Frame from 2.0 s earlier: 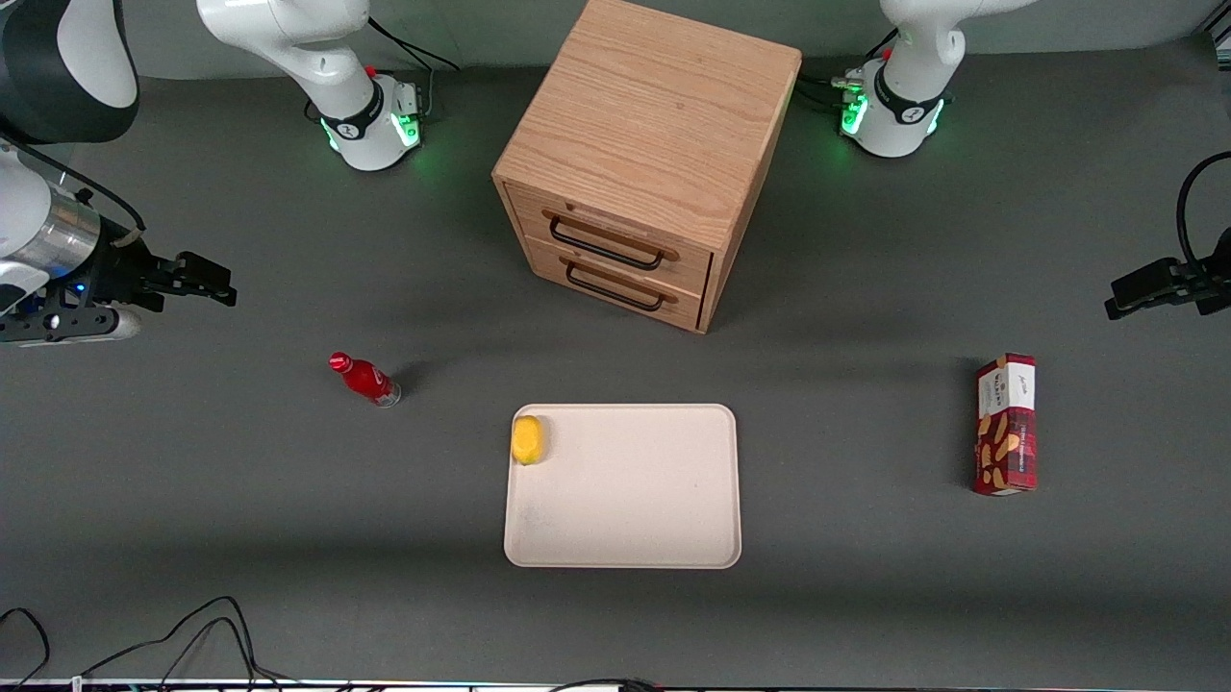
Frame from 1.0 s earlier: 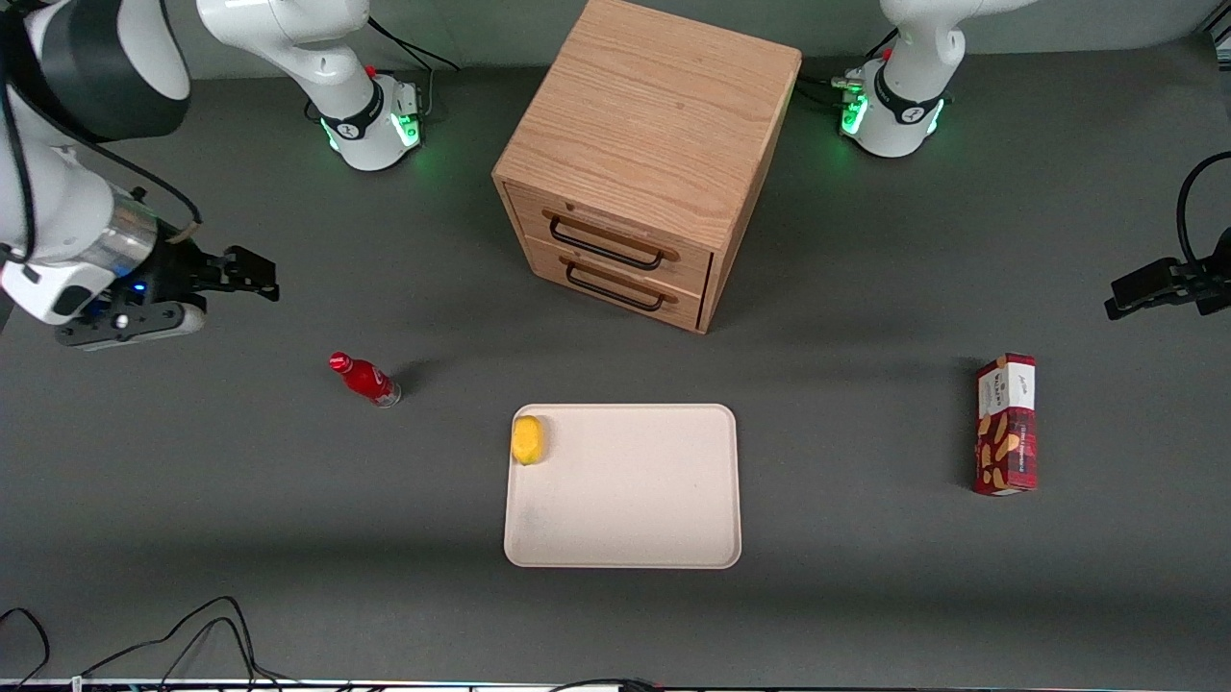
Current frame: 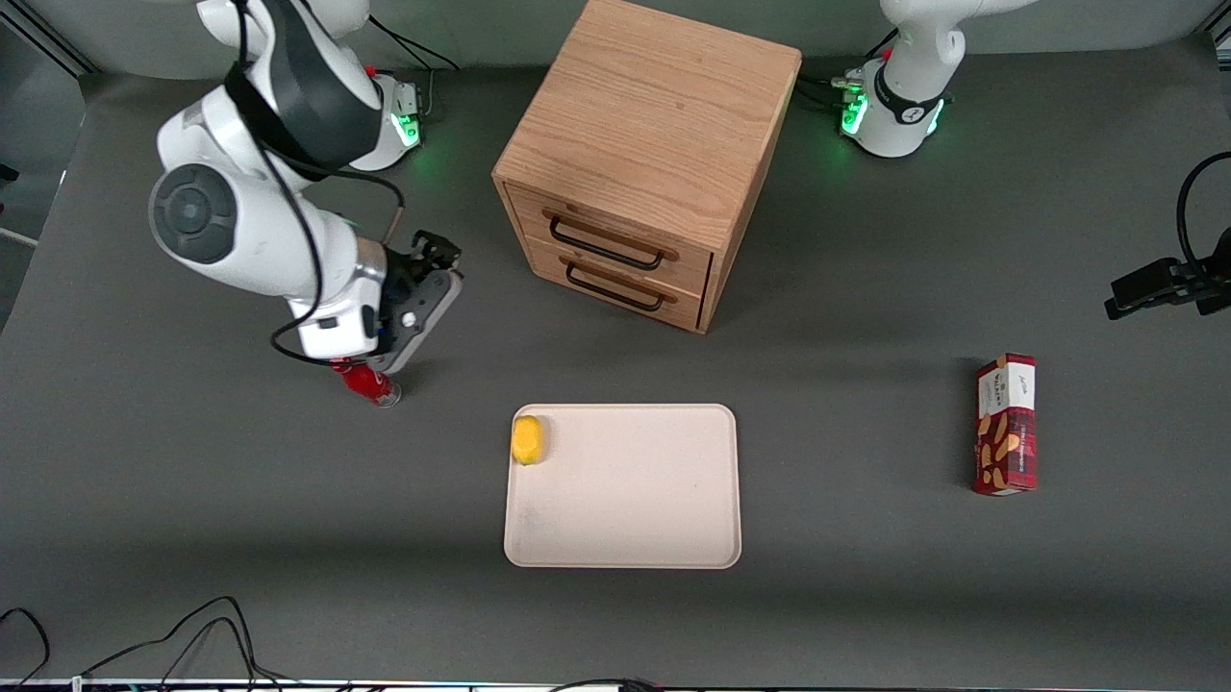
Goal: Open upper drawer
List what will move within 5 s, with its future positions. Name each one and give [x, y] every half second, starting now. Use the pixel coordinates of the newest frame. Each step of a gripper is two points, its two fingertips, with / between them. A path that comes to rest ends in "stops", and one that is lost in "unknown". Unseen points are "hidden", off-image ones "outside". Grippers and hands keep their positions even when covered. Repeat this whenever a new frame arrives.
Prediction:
wooden upper drawer with black handle: [646, 148] [646, 148] [646, 148] [646, 148] [646, 148] [646, 148] [646, 148] [645, 151] [638, 166] [634, 177] [627, 190]
gripper: [415, 330]/[456, 277] [501, 304]/[529, 245] [551, 298]/[571, 238] [584, 302]/[601, 242] [589, 305]/[605, 245] [592, 309]/[608, 251] [595, 313]/[609, 256] [593, 316]/[608, 259] [580, 336]/[597, 280] [578, 345]/[596, 289] [571, 360]/[591, 303]

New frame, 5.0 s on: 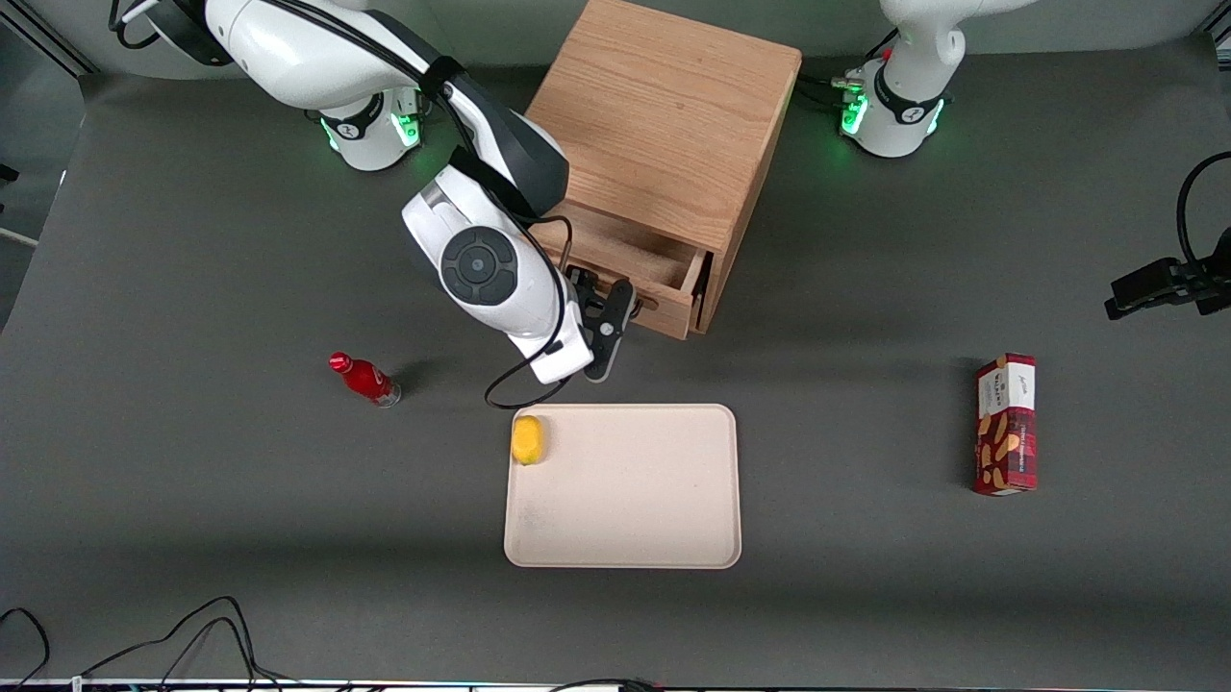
wooden upper drawer with black handle: [627, 190] [622, 203] [618, 210] [616, 216] [612, 224] [607, 235] [602, 248] [596, 261] [591, 273] [587, 283] [579, 301]
gripper: [571, 360]/[591, 304] [561, 371]/[582, 315] [553, 378]/[573, 321] [554, 386]/[573, 328] [554, 393]/[572, 334] [541, 404]/[561, 346] [529, 416]/[551, 358] [517, 429]/[541, 371] [514, 440]/[540, 382] [511, 453]/[538, 394] [495, 472]/[525, 414]

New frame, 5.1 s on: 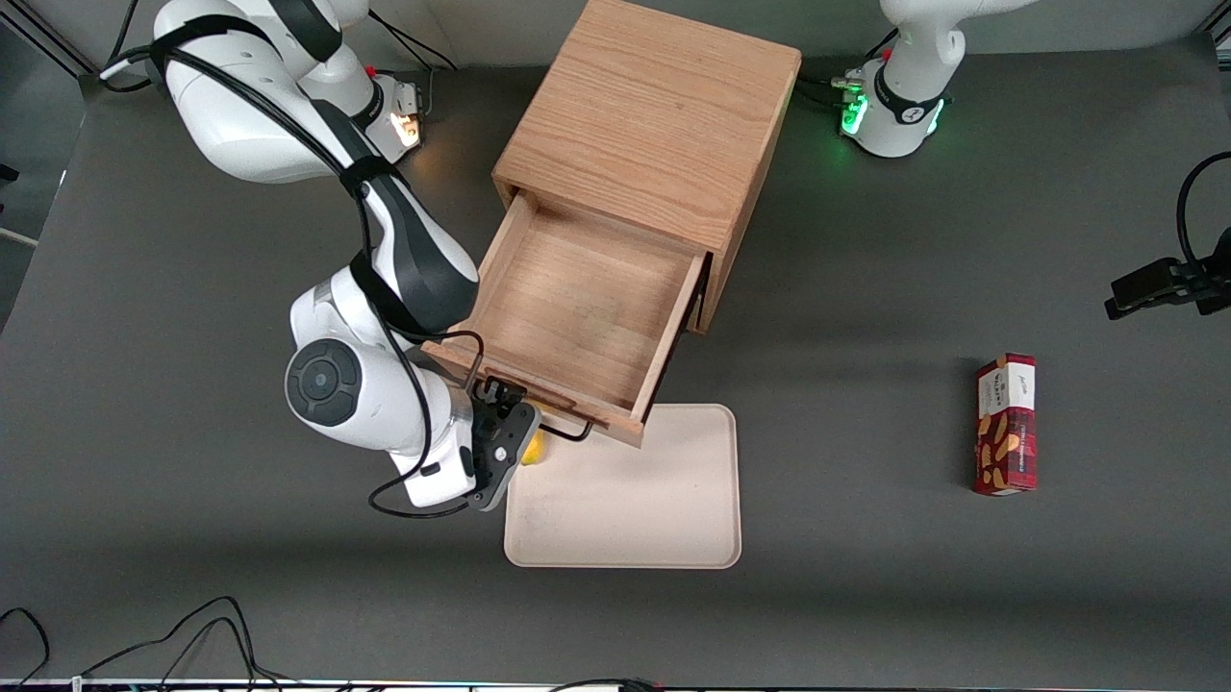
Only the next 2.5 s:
gripper: [492, 475]/[522, 417] [488, 477]/[519, 419] [467, 454]/[500, 392] [365, 374]/[407, 309] [225, 300]/[281, 247] [146, 280]/[215, 263]

